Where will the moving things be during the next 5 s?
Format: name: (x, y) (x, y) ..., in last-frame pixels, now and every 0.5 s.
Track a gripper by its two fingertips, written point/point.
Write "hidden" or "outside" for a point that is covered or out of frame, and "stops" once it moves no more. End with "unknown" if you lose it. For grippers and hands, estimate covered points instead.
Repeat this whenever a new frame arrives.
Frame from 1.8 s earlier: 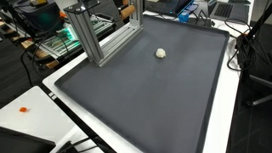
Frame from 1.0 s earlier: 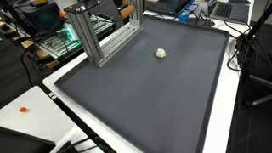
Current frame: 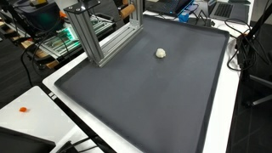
wooden dough roller: (126, 7) (127, 3) (131, 1) (141, 0) (154, 0) (156, 1) (165, 7) (164, 19) (162, 29) (161, 34) (162, 37)
black robot gripper: outside outside outside outside outside outside outside (160, 4)/(169, 2) (158, 15)/(167, 12) (157, 22)/(166, 18) (159, 25)/(168, 21)

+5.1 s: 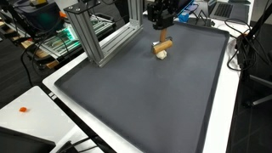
wooden dough roller: (163, 37) (166, 39) (166, 41) (164, 40) (161, 40) (157, 40) (158, 38) (159, 37) (161, 40) (165, 41) (166, 42)
black robot gripper: (159, 25)/(168, 22) (162, 27)/(171, 24) (162, 28)/(171, 25) (161, 28)/(169, 24) (158, 28)/(166, 24) (155, 28)/(162, 24) (157, 27)/(162, 22) (159, 26)/(161, 21) (162, 29)/(163, 23) (165, 31)/(166, 25) (167, 32)/(168, 26)

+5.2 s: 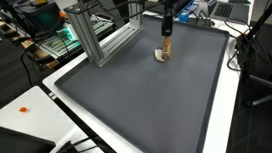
wooden dough roller: (167, 43) (161, 42) (157, 41) (158, 41) (164, 42) (170, 43) (171, 44) (164, 41) (157, 40) (160, 42) (164, 43)
black robot gripper: (167, 32)/(168, 26) (162, 31)/(163, 25) (158, 31)/(160, 25) (158, 31)/(161, 26) (163, 32)/(167, 26) (168, 33)/(173, 27) (168, 33)/(173, 27) (162, 31)/(168, 26) (155, 30)/(161, 25) (158, 31)/(165, 27) (160, 32)/(170, 29)

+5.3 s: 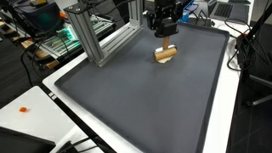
wooden dough roller: (166, 44) (166, 44) (164, 42) (163, 41) (164, 42) (166, 45) (164, 42) (162, 41) (161, 39) (160, 38) (158, 36)
black robot gripper: (162, 32)/(172, 29) (161, 33)/(172, 30) (159, 30)/(170, 27) (159, 29)/(170, 26) (160, 30)/(171, 28) (161, 32)/(172, 30) (159, 30)/(170, 27) (158, 29)/(169, 26) (158, 28)/(168, 25) (156, 27)/(166, 24) (155, 25)/(164, 22)

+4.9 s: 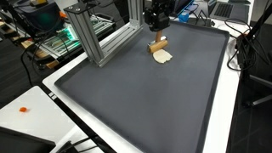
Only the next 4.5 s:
wooden dough roller: (159, 37) (155, 28) (151, 20) (146, 12) (141, 8) (135, 6) (131, 5) (129, 5) stops
black robot gripper: (155, 26)/(164, 23) (151, 16)/(160, 14) (147, 7)/(155, 6) (144, 0)/(151, 0) outside outside outside outside outside outside

